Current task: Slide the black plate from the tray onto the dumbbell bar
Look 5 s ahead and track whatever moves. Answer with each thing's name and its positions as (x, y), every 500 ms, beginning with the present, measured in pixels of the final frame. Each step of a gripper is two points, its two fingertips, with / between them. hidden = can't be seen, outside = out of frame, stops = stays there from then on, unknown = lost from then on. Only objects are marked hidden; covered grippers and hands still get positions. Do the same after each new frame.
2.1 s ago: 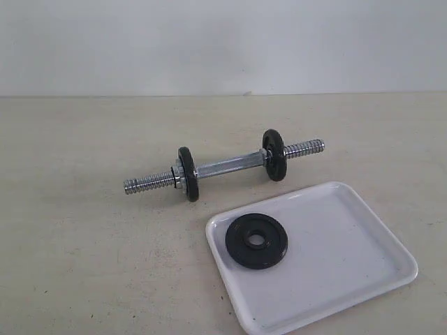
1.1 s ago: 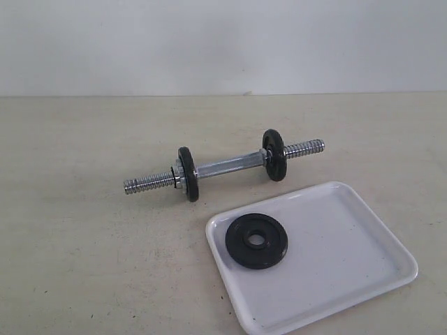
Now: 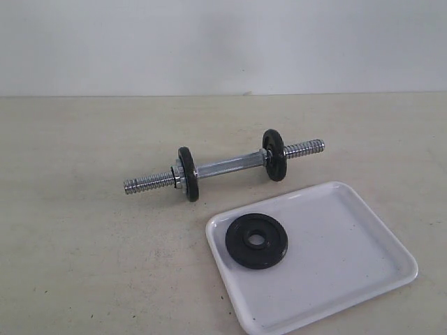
robot's left gripper: outside outside outside outside outside outside outside (3, 153)/(6, 154) (22, 205)/(24, 206) (24, 201)/(27, 201) (29, 193)/(32, 194)

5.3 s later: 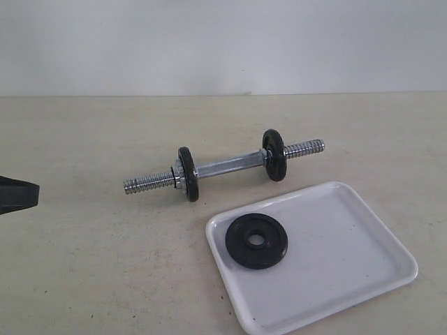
robot's left gripper: (29, 193)/(32, 193) (30, 194)/(33, 195) (32, 203)/(35, 203) (33, 201)/(36, 201) (34, 200)/(36, 201) (34, 203)/(36, 204) (31, 205)/(34, 205) (55, 198)/(57, 199) (81, 64)/(83, 66) (195, 146)/(196, 148) (237, 151)/(240, 155)
robot's right gripper: outside outside outside outside outside outside outside outside outside outside (443, 141)/(444, 141)

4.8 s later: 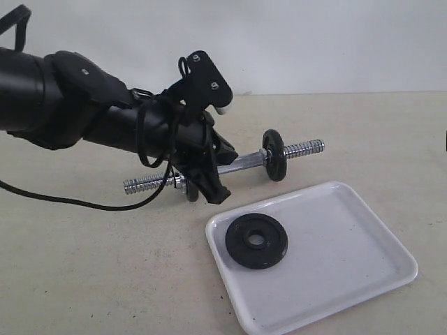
chrome dumbbell bar with plates: (228, 165) (228, 165) (228, 165) (228, 165) (226, 165) (221, 162) (213, 164) (191, 180) (185, 177) (180, 169) (159, 180)
robot's left gripper: (235, 154)/(236, 157) (225, 120)/(248, 153) (232, 151)/(252, 181) (238, 156)/(254, 185) (229, 151)/(245, 176) (228, 160)/(244, 181) (229, 173)/(237, 188) (204, 185)/(211, 196) (201, 172)/(207, 182) (196, 160)/(203, 171) (169, 181)/(174, 193)
robot's right gripper: outside (431, 139)/(432, 139) (427, 142)/(428, 142) (424, 143)/(424, 143) (415, 140)/(416, 140) (413, 138)/(413, 138) (410, 134)/(411, 134) stops

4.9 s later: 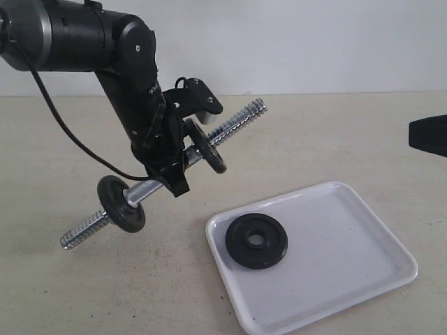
chrome dumbbell bar with plates: (164, 176) (140, 197) (125, 212) (118, 223) (112, 236) (112, 241) stops
robot's left gripper: (177, 171)/(183, 183) (151, 193)/(156, 206) (132, 200)/(138, 215) (110, 232)/(117, 248) (131, 219)/(141, 233) (124, 238)/(133, 252) (131, 227)/(141, 240) stops
robot's right gripper: (410, 133)/(411, 133) (410, 133)/(411, 133) (407, 139)/(407, 139) (407, 140)/(407, 140) (407, 140)/(407, 140) (406, 141)/(407, 141) (397, 159)/(398, 158) (342, 172)/(385, 155) (257, 244)/(294, 217) (246, 269)/(296, 242) (229, 249)/(285, 222)

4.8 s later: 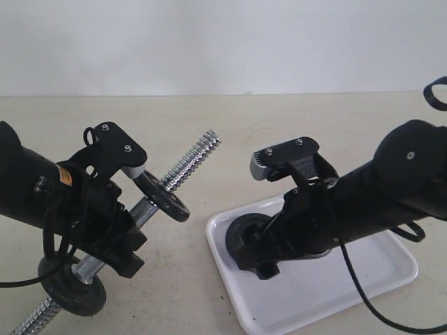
chrome dumbbell bar with plates: (115, 239) (115, 239) (116, 240) (117, 241) (117, 241) (117, 244) (117, 250) stops
black weight plate: (256, 241) (256, 241) (256, 241) (253, 241) (251, 241) (248, 238) (242, 230) (238, 224) (243, 228) stops
white tray: (310, 255) (310, 255) (310, 255) (310, 255) (310, 255) (307, 252) (300, 247) (295, 241) stops
robot's left gripper: (132, 227)/(143, 240) (132, 227)/(143, 240) (132, 228)/(143, 240) (133, 229)/(144, 242) (133, 230)/(144, 242) (133, 230)/(144, 242) (133, 230)/(144, 243) (135, 242)/(146, 254) stops
robot's right gripper: (237, 259)/(287, 234) (229, 239)/(287, 213) (230, 235)/(288, 211) (212, 246)/(268, 222) (248, 248)/(289, 223) (246, 257)/(289, 230) (231, 259)/(274, 235) (221, 244)/(264, 222) (284, 253)/(300, 240) (288, 243)/(304, 230) (225, 217)/(266, 196)

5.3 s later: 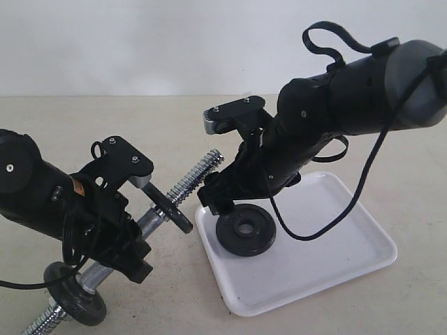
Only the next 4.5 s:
black weight plate: (245, 230) (245, 230) (245, 230) (240, 233) (252, 235) (270, 237) stops
robot's right gripper: (213, 206)/(258, 188) (212, 226)/(256, 209) (218, 237)/(262, 217) (205, 246)/(251, 231) (236, 255)/(271, 237) (247, 261)/(290, 233) (236, 247)/(279, 220) (238, 239)/(283, 213) (235, 245)/(289, 213) (227, 236)/(281, 206)

